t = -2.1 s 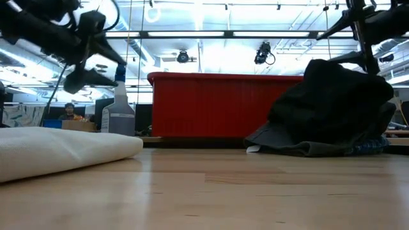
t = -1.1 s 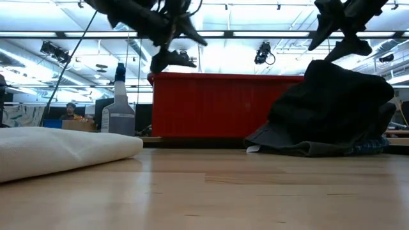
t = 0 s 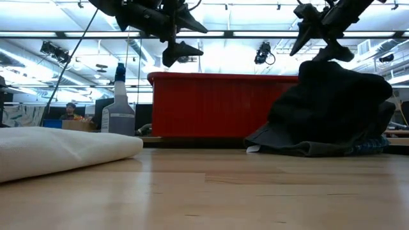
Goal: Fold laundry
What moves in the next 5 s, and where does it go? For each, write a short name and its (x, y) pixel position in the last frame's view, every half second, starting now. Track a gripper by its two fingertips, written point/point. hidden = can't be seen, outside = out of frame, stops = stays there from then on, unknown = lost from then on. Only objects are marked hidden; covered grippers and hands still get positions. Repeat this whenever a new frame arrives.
black garment: (330, 102) (330, 102) (331, 102) (331, 102) (331, 107) (331, 110) (333, 110) stops
robot's left gripper: (203, 55)/(208, 34) (220, 69)/(226, 47) (218, 70)/(225, 49) (237, 73)/(242, 50) (256, 65)/(261, 43) (248, 62)/(252, 41) (249, 59)/(251, 36) (248, 58)/(250, 35) (263, 84)/(268, 62) (282, 128)/(291, 103) (285, 133)/(300, 104)
robot's right gripper: (291, 56)/(305, 70) (294, 53)/(306, 70) (296, 51)/(315, 71) (310, 52)/(329, 64) (309, 81)/(324, 84) (314, 109)/(330, 111) (295, 64)/(309, 73) (319, 97)/(335, 96) (310, 92)/(326, 93) (305, 68)/(319, 77) (307, 86)/(321, 95)

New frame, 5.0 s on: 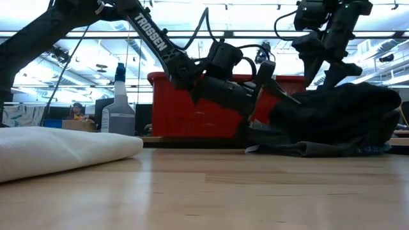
black garment: (335, 112) (336, 110) (324, 98) (307, 96) (304, 107) (300, 99) (291, 113) (292, 121) (294, 121) (289, 123) (283, 125)
robot's left gripper: (285, 133)/(300, 104) (314, 122)/(322, 104) (290, 75)/(291, 73) (276, 79)/(276, 76) (268, 93)/(269, 90) (267, 90)/(268, 86) (259, 103)/(260, 100) (256, 123)/(258, 118) (238, 122)/(244, 110) (277, 118)/(286, 107) (263, 138)/(274, 128)
robot's right gripper: (307, 86)/(321, 95) (302, 83)/(316, 93) (305, 25)/(317, 44) (298, 26)/(309, 50) (315, 35)/(337, 57) (316, 67)/(338, 89) (297, 74)/(312, 103) (303, 60)/(327, 87) (311, 73)/(334, 87) (309, 94)/(332, 106) (287, 103)/(307, 120)

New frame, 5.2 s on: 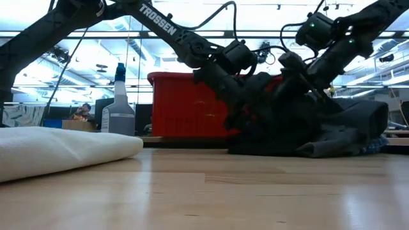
black garment: (281, 127) (281, 126) (281, 125) (283, 123) (273, 69) (230, 49) (219, 72) hidden hidden hidden hidden
robot's left gripper: (266, 137)/(278, 127) (264, 138)/(277, 127) (265, 137)/(277, 126) (262, 123)/(271, 108) (233, 70)/(235, 59) (207, 48)/(211, 37) (196, 50)/(200, 37) (193, 54)/(199, 41) (188, 52)/(194, 40) (188, 49)/(193, 37) (220, 53)/(226, 38)
robot's right gripper: (276, 100)/(295, 120) (270, 69)/(289, 91) (273, 103)/(294, 119) (284, 111)/(286, 113) (278, 51)/(280, 54) (238, 31)/(239, 34) (216, 64)/(217, 66) (221, 110)/(222, 113) (227, 110)/(237, 123) (247, 94)/(260, 97) (272, 45)/(284, 53)

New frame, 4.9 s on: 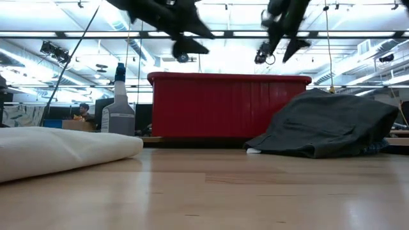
dark gray garment: (326, 125) (325, 125) (325, 125) (324, 126) (315, 125) (305, 124) (296, 123) (277, 101) (259, 78) (242, 67) (227, 72)
robot's left gripper: (208, 52)/(214, 39) (257, 63)/(263, 48) (262, 77)/(269, 62) (259, 81)/(267, 66) (253, 87)/(261, 72) (252, 86)/(261, 72) (258, 84)/(265, 68) (251, 83)/(258, 65) (235, 50)/(238, 36) (208, 14)/(212, 4) (184, 26)/(191, 23)
robot's right gripper: (269, 58)/(281, 65) (300, 51)/(314, 60) (323, 88)/(343, 96) (311, 110)/(331, 122) (292, 66)/(301, 80) (294, 84)/(305, 99) (292, 97)/(304, 113) (293, 121)/(295, 124) (279, 64)/(280, 67) (252, 25)/(252, 28) (223, 26)/(223, 28)

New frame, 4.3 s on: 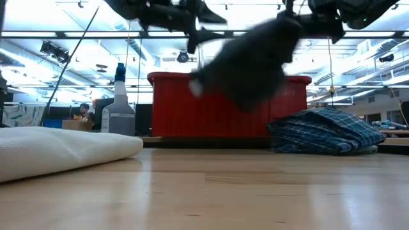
dark gray garment: (247, 65) (233, 70) (219, 76) hidden hidden hidden hidden hidden hidden hidden hidden
robot's left gripper: (225, 38)/(228, 25) (191, 13)/(198, 10) (183, 26)/(190, 24) (178, 31)/(185, 28) (175, 38)/(182, 36) (181, 36)/(187, 31) (198, 41)/(203, 34) (229, 53)/(235, 43) (234, 47)/(240, 36) (247, 55)/(254, 45) (252, 63)/(259, 52)
robot's right gripper: (257, 31)/(257, 34) (233, 20)/(233, 22) (216, 48)/(216, 49) (225, 95)/(228, 102) (236, 91)/(246, 101) (251, 60)/(262, 66) (275, 53)/(285, 58) (279, 43)/(288, 49) (296, 41)/(305, 47) (319, 69)/(332, 79) (311, 104)/(331, 111)

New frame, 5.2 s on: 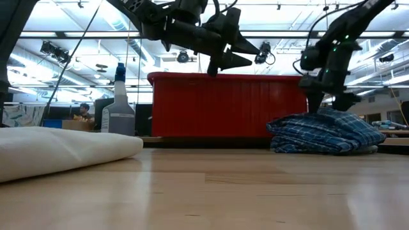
blue plaid garment: (325, 132) (303, 131) (280, 130) (278, 133) (269, 124) (276, 131) (276, 129) (276, 132) (276, 133) (277, 132) (273, 127)
light gray garment: (345, 146) (325, 146) (304, 146) (304, 146) (304, 143) (302, 144) stops
robot's left gripper: (252, 63)/(259, 52) (251, 63)/(258, 54) (262, 73)/(268, 60) (256, 140)/(266, 133) (254, 147)/(263, 141) (254, 147)/(263, 142) (256, 147)/(264, 141) (254, 144)/(262, 138) (254, 144)/(262, 138) (252, 147)/(259, 140) (250, 147)/(257, 140)
robot's right gripper: (311, 116)/(330, 122) (283, 114)/(299, 126) (290, 82)/(306, 100) (312, 103)/(331, 123) (275, 67)/(284, 97) (274, 110)/(289, 129) (258, 117)/(271, 136) (267, 92)/(275, 104) (264, 121)/(280, 138) (272, 114)/(285, 127) (255, 83)/(267, 108)

